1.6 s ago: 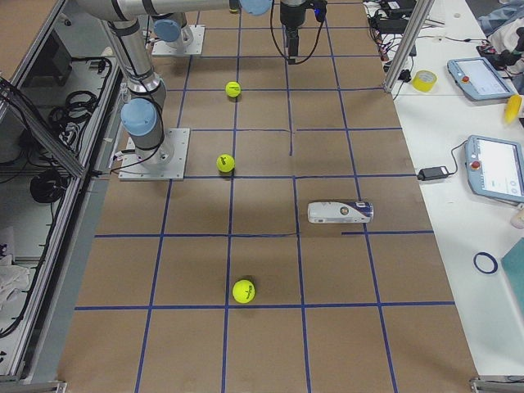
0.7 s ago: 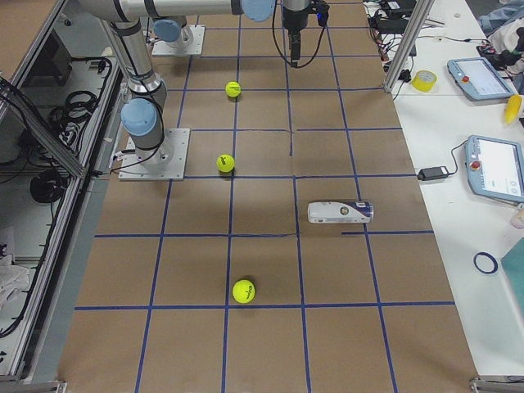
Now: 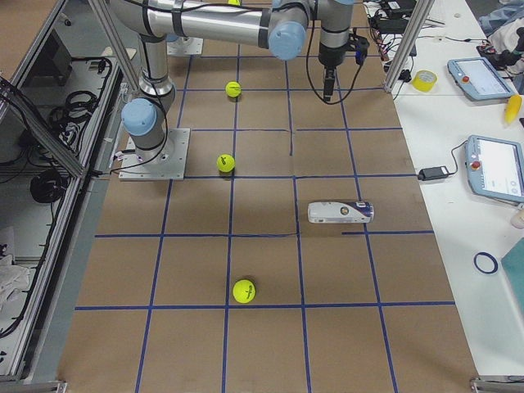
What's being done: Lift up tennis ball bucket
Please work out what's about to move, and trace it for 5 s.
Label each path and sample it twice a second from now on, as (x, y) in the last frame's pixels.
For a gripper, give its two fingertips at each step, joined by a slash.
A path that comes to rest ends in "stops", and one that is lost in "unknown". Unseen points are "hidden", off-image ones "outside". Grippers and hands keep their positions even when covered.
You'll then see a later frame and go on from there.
white tennis ball can: (341, 212) (341, 212) (341, 212) (341, 212) (341, 212) (341, 212) (340, 208) (340, 190) (335, 154) (324, 115) (315, 90)
robot's right gripper: (330, 84)/(328, 102) (359, 150)/(358, 171) (365, 191)/(367, 214) (363, 198)/(365, 220) (363, 202)/(365, 224) (365, 203)/(367, 224) (367, 205)/(369, 224) (367, 191)/(371, 209) (355, 142)/(364, 158) (335, 96)/(348, 106) (313, 67)/(328, 72)

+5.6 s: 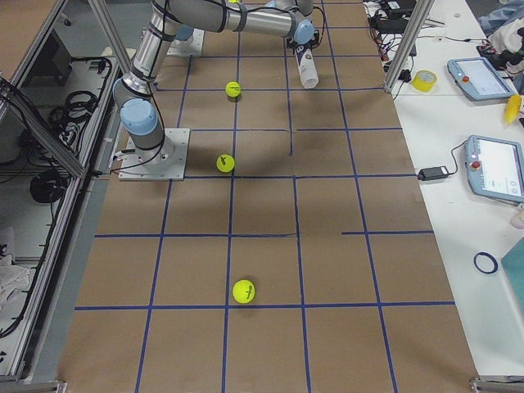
white tennis ball can: (305, 66) (302, 68) (299, 71) stops
robot's left gripper: outside outside outside outside outside outside outside (293, 21)/(292, 21) (292, 40)/(292, 40) (290, 53)/(290, 52) (291, 58)/(292, 57)
robot's right gripper: (294, 53)/(309, 51) (291, 57)/(306, 55) (290, 58)/(304, 57) (285, 57)/(303, 58) (289, 49)/(307, 50) (297, 39)/(317, 45) (297, 37)/(316, 50) (296, 30)/(305, 46) (288, 34)/(289, 50) (282, 41)/(281, 56) (283, 41)/(283, 57)

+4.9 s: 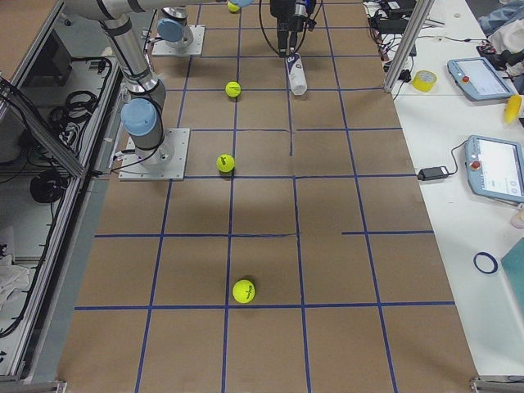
white tennis ball can: (296, 74) (301, 67) (305, 60) (309, 53) (313, 48) (316, 43) (315, 45) stops
robot's left gripper: (291, 58)/(291, 56) (291, 60)/(292, 59) (296, 56)/(297, 56) (309, 40)/(309, 40) (313, 27)/(313, 28) (313, 34)/(312, 35) (308, 39)/(307, 40) (310, 32)/(303, 40) (309, 12)/(302, 22) outside outside

